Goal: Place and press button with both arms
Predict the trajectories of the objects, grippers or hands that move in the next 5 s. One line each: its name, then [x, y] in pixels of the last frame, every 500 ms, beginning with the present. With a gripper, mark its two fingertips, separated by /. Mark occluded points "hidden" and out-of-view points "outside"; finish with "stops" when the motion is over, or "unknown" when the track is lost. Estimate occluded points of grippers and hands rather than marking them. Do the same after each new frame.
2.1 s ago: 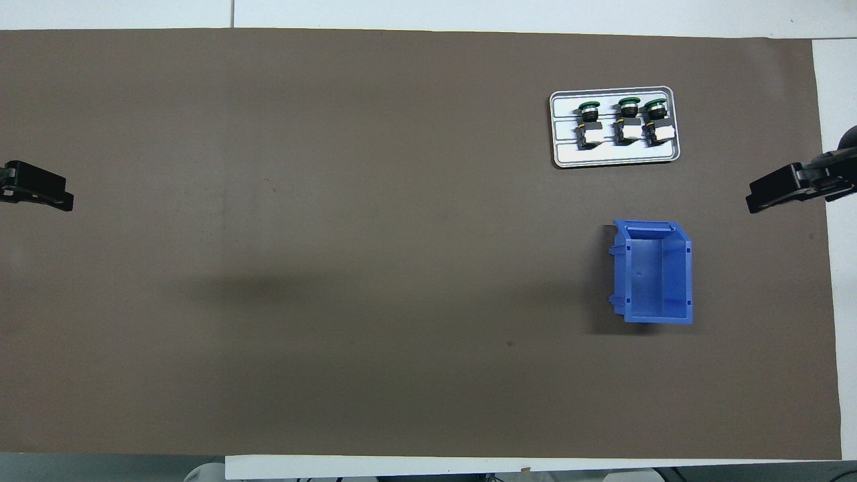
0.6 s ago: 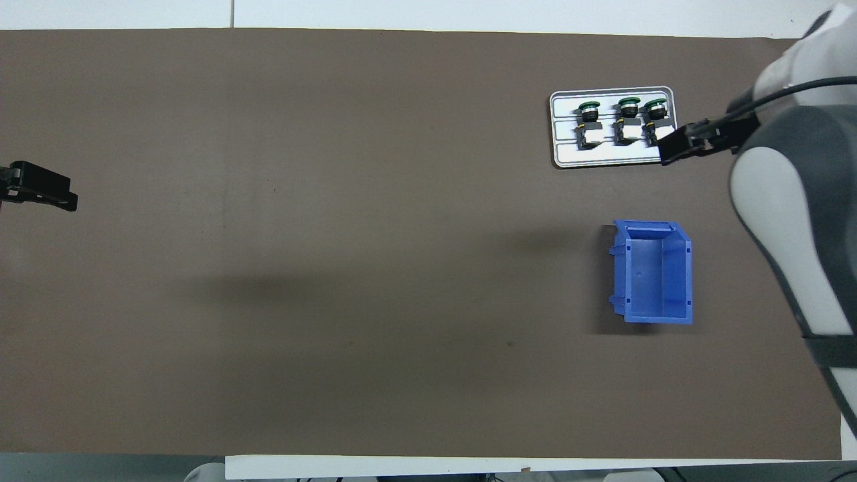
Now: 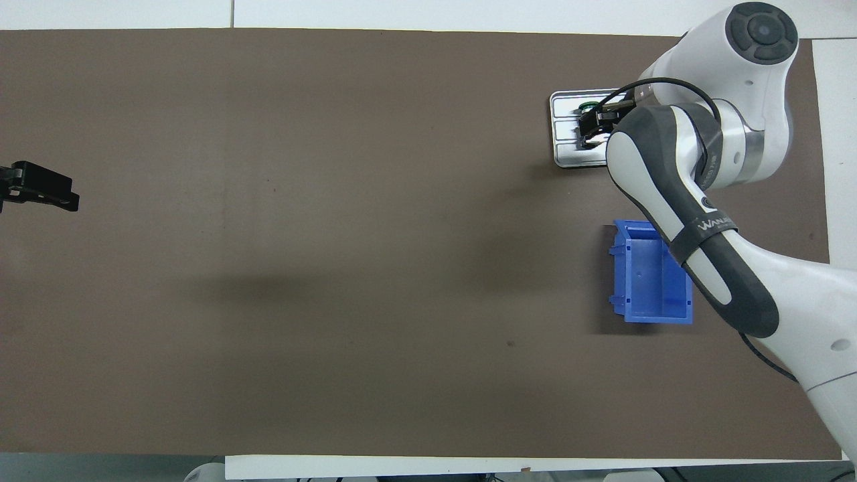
robot's right gripper: [640, 129]/[590, 135] [614, 128]/[582, 131] [601, 128]/[570, 131] [601, 127]/[577, 129] [599, 128]/[579, 130] [541, 153]/[520, 151] [476, 208]/[458, 197] [438, 234]/[424, 217] [424, 242]/[419, 222] [417, 253]/[416, 234] [420, 253]/[410, 208]

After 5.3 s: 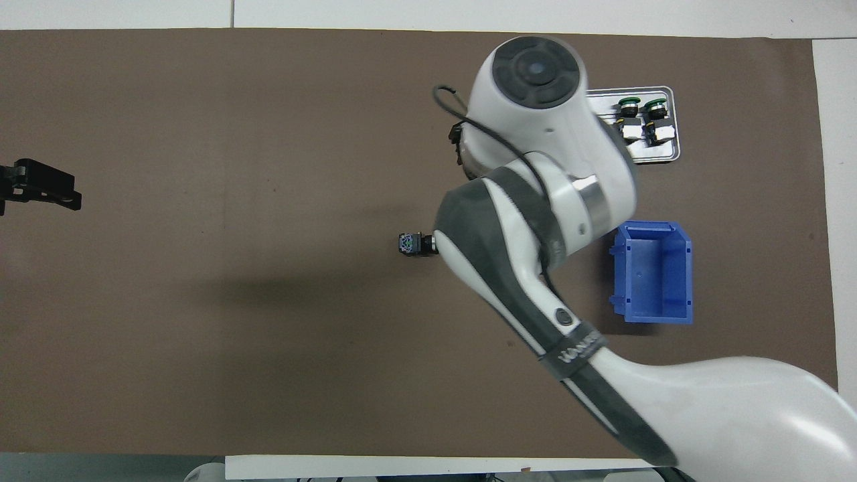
robot's left gripper: [71, 201]/outside [130, 199]/[60, 221] [191, 208]/[139, 256] [265, 214]/[235, 272] [356, 220]/[347, 275] [397, 219]/[396, 271] [428, 231]/[429, 277] [430, 231]/[432, 274] [430, 233]/[432, 269] [433, 238]/[434, 254] [425, 216]/[426, 233]
robot's right gripper: [492, 212]/[464, 164] [635, 174]/[580, 140] [810, 186]/[734, 173] [836, 215]/[761, 213] outside/[785, 213] [844, 204]/[767, 212] [837, 204]/[761, 215] [812, 201]/[739, 216] stops

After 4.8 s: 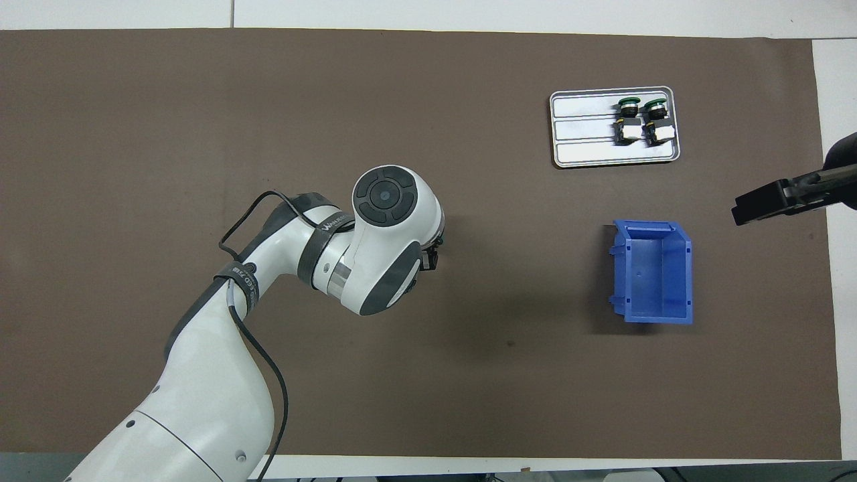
green push button: hidden hidden [420, 204] [406, 202] [389, 208] [376, 218] [368, 214] [374, 220] stops
robot's left gripper: [430, 228]/[432, 244] [412, 195]/[416, 213] [419, 193]/[424, 210] [409, 192]/[413, 210] [387, 196]/[392, 213] [374, 205]/[379, 222] [366, 200]/[372, 217] [375, 208]/[381, 225] [375, 211]/[381, 227] [365, 203]/[377, 234] [350, 196]/[368, 236]

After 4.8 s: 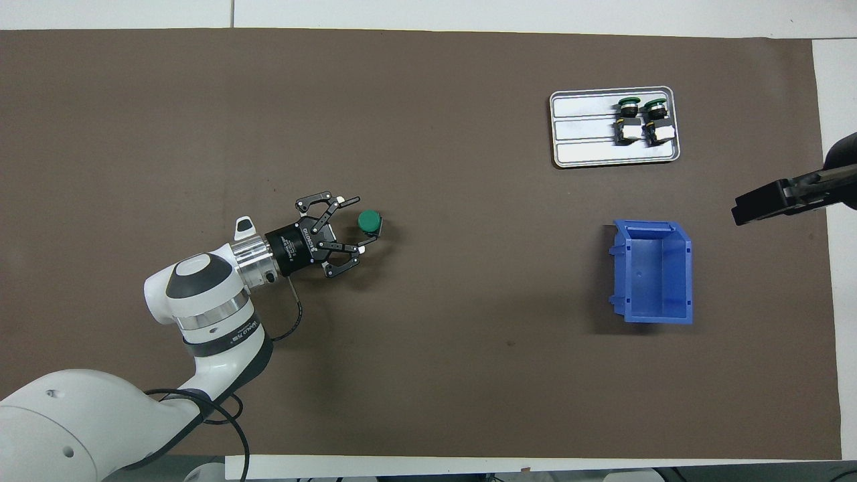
robot's left gripper: [355, 198]/[371, 234] [342, 195]/[363, 240] [332, 198]/[344, 245] [320, 185]/[325, 232] [327, 191]/[317, 234] [324, 193]/[301, 225] [348, 205]/[339, 212] [358, 210]/[358, 211] stops

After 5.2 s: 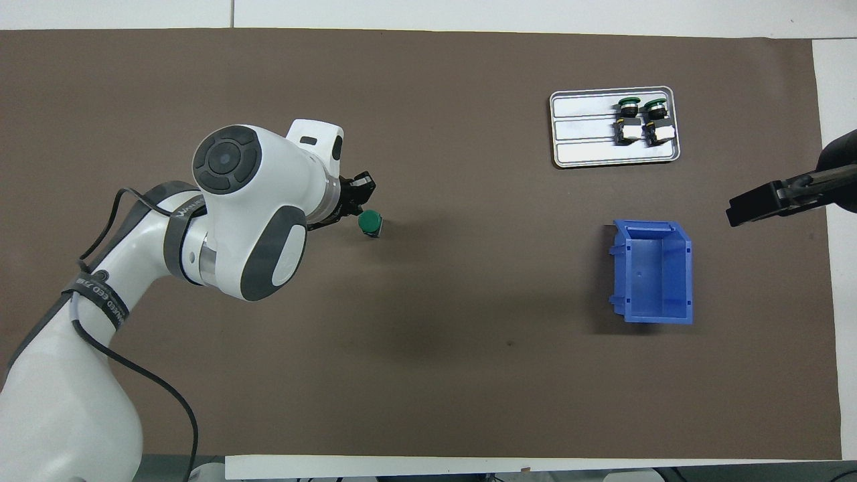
green push button: [371, 224] [371, 224] hidden hidden hidden hidden hidden hidden hidden [662, 223] [661, 244]
robot's left gripper: [356, 207]/[355, 207] [299, 176]/[274, 195] [207, 161]/[159, 191] [104, 184]/[36, 204] [51, 214]/outside [61, 217]/outside [63, 212]/outside [63, 209]/outside [60, 208]/outside [58, 208]/outside [64, 207]/outside
robot's right gripper: [805, 202]/[734, 217] [766, 201]/[696, 211] [518, 212]/[451, 205] [419, 226]/[365, 216] [402, 225]/[354, 213] [397, 227]/[352, 217] [382, 231]/[354, 225] [413, 204]/[395, 203] [593, 193]/[572, 196] [669, 234]/[650, 237] [668, 255]/[650, 258]

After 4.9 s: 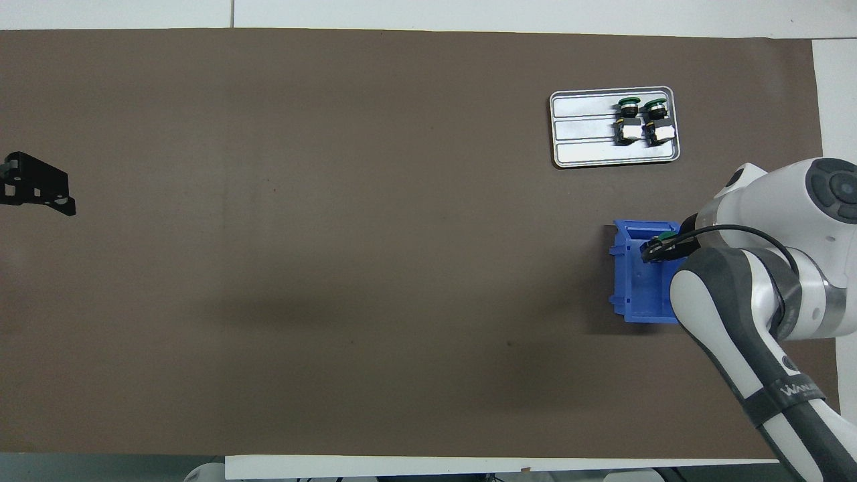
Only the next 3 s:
robot's right gripper: [669, 254]/[650, 257] [664, 259]/[646, 262] [667, 260]/[641, 264] [687, 245]/[646, 252] [783, 206]/[714, 218] [809, 185]/[735, 197] [811, 182]/[737, 194]

